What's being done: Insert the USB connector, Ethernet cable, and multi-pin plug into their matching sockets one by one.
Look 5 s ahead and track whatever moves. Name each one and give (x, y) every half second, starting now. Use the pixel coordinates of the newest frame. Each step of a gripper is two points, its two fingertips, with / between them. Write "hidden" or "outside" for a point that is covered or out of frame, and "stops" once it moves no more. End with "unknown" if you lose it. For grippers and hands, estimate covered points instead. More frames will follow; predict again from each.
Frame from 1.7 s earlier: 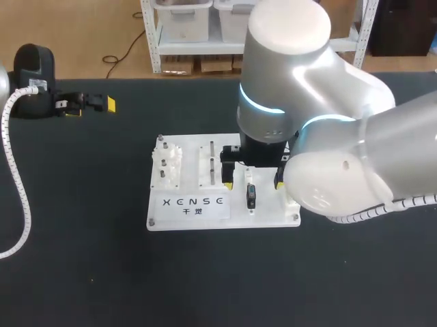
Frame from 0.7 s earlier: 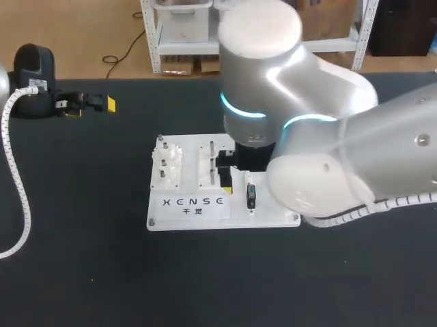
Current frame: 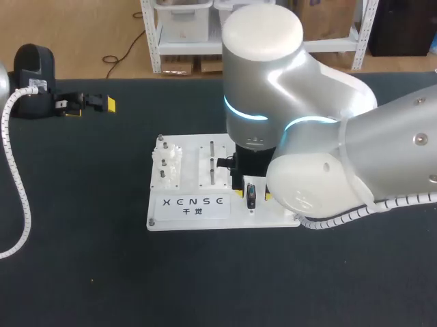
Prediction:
black USB connector: (251, 197) (252, 196) (252, 195) (251, 193) (250, 192) (258, 187) (269, 183) (283, 179) (288, 178) stops
robot's right gripper: (245, 195)/(268, 197) (248, 199)/(264, 201) (250, 198)/(260, 200) (249, 197)/(258, 198) (250, 194)/(258, 194) (251, 186)/(259, 186) (268, 183)/(276, 183) (284, 180)/(293, 180) (287, 179)/(296, 179) stops

